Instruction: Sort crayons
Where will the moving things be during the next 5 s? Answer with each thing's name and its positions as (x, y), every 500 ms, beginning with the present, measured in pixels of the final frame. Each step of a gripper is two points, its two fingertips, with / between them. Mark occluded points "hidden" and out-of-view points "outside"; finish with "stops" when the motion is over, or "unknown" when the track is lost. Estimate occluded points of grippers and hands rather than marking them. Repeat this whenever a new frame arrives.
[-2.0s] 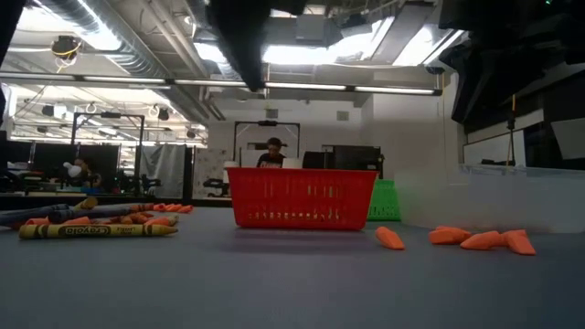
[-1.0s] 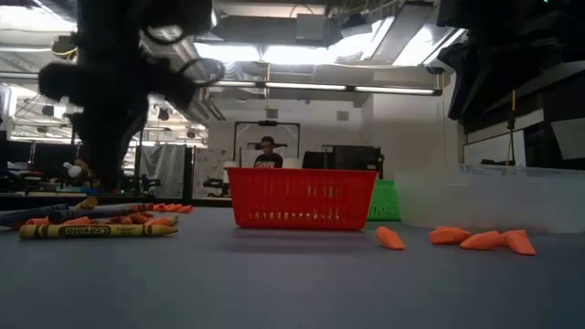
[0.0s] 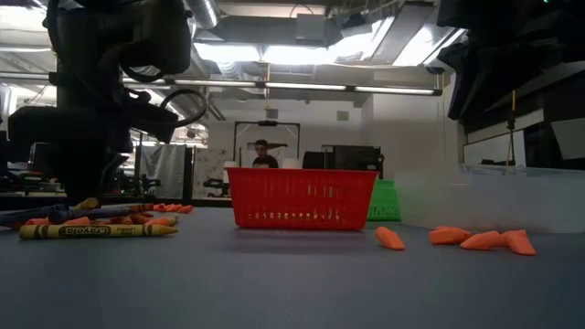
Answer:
red pencil: (117, 209) (143, 195) (169, 180) (195, 165) (269, 136) (307, 113) (313, 119) (308, 141) (304, 158) (304, 158) hidden
robot's left gripper: (92, 222)/(88, 224) (91, 222)/(90, 222) (117, 205)/(117, 205) (187, 173)/(187, 173) (269, 147)/(269, 147) (309, 114)/(309, 114) (315, 135)/(316, 135) (306, 164)/(307, 164) (306, 164)/(307, 164) (304, 164)/(306, 165) (302, 153)/(308, 154)

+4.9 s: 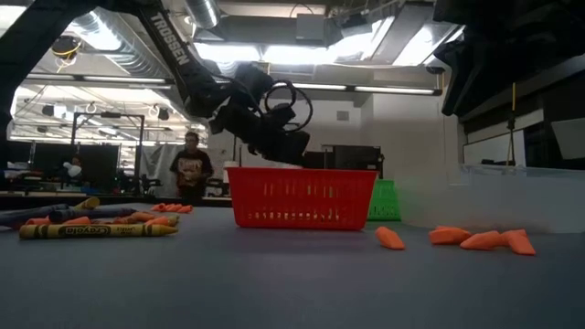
orange crayon: (152, 218) (152, 218) (152, 218) (152, 218) (152, 218) (161, 219) (171, 219) (177, 218) (199, 187) hidden hidden
robot's left gripper: (301, 162)/(306, 163) (282, 121)/(287, 118) (227, 115)/(235, 107) (206, 115)/(219, 105) (180, 188)/(197, 185) (171, 223)/(187, 222) (176, 222)/(185, 222) (183, 221)/(184, 221) (198, 193)/(198, 193) (286, 129)/(286, 128) (293, 118)/(295, 116)

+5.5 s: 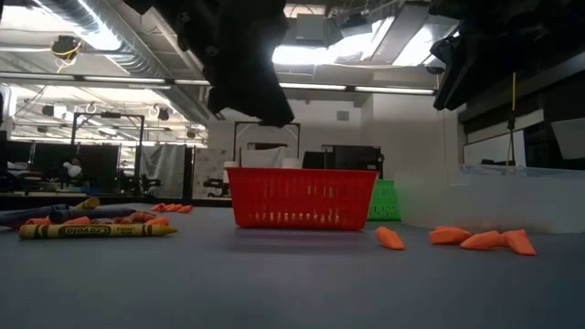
gray-blue crayon: (24, 216) (24, 216) (24, 216) (24, 216) (26, 215) (27, 214) (29, 214) (133, 156) (236, 99) (313, 61) (339, 75)
yellow crayon: (77, 209) (77, 209) (77, 209) (77, 209) (80, 209) (82, 209) (85, 208) (59, 213) (34, 217) (18, 219) (18, 219)
robot's left gripper: (285, 126)/(290, 120) (194, 153)/(198, 149) (96, 145)/(100, 137) (16, 164)/(22, 159) outside/(4, 205) outside outside (38, 192)/(39, 192) (218, 101)/(219, 100) (322, 60)/(323, 59) (345, 79)/(346, 79)
robot's right gripper: (447, 107)/(438, 108) (446, 106)/(437, 107) (446, 106)/(437, 107) (446, 106)/(437, 107) (446, 106)/(437, 107) (446, 106)/(437, 107) (446, 106)/(437, 107) (447, 107)/(437, 107) (465, 72)/(454, 75) (468, 69)/(458, 73) (459, 78)/(450, 83)

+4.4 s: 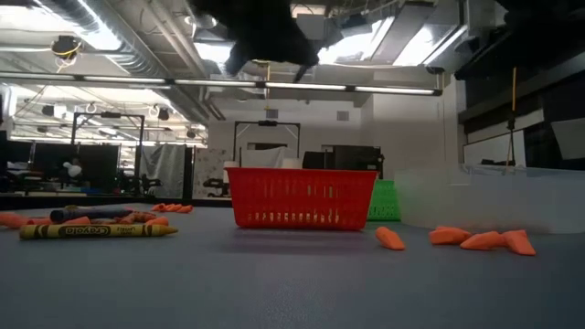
gray-blue crayon: (307, 61) (336, 60) (347, 132) hidden hidden hidden hidden hidden hidden hidden hidden
red pencil: (113, 219) (113, 219) (113, 219) (113, 219) (113, 219) (113, 219) (113, 219) (113, 219) (113, 219) (166, 192) (215, 167)
robot's left gripper: (315, 64)/(316, 63) (340, 64)/(341, 64) (346, 142)/(347, 141) (343, 151)/(349, 149) (341, 148)/(347, 146) (274, 140)/(276, 136) (176, 170)/(174, 169) (143, 216)/(139, 217) (146, 224)/(145, 224) (164, 215)/(163, 215) (253, 155)/(253, 155)
robot's right gripper: (470, 72)/(460, 76) (462, 77)/(453, 82) (457, 79)/(448, 84) (457, 81)/(448, 85) stops

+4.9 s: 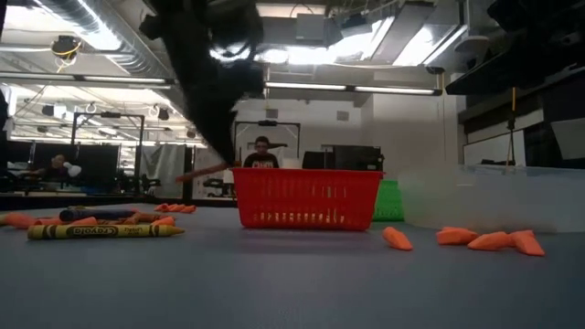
red pencil: (208, 171) (241, 153) (274, 135) (295, 122) (299, 118) (302, 113) (314, 109) (323, 114) (320, 132) (308, 159) (304, 168)
robot's left gripper: (233, 167)/(233, 167) (299, 122)/(299, 122) (311, 106)/(312, 106) (311, 106)/(312, 106) (316, 99)/(316, 98) (320, 91)/(321, 91) (326, 87)/(327, 87) (339, 99)/(339, 98) (325, 115)/(325, 115) (313, 148)/(314, 148) (311, 150)/(315, 150)
robot's right gripper: (458, 84)/(449, 89) (458, 83)/(449, 87) (461, 46)/(454, 51) (483, 25)/(477, 33) (478, 34)/(473, 41) (480, 68)/(472, 72) (471, 80)/(466, 82) (466, 92)/(459, 97) (455, 103)/(450, 107) stops

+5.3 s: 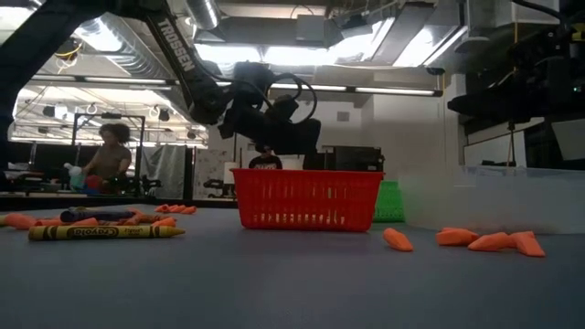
yellow crayon: (22, 219) (22, 219) (22, 219) (22, 219) (22, 219) (22, 219) (22, 219) (21, 219) (27, 215) (71, 198) (114, 181)
dark blue crayon: (98, 215) (98, 215) (98, 215) (98, 215) (98, 215) (98, 215) (98, 215) (98, 215) (99, 215) (105, 215) (112, 215)
robot's left gripper: (311, 150)/(316, 150) (300, 122)/(304, 121) (208, 132)/(212, 129) (86, 163)/(86, 159) (8, 177)/(20, 177) (5, 187)/(23, 187) (10, 188)/(29, 188) (4, 219)/(24, 219) outside outside/(3, 222) (51, 204)/(52, 204)

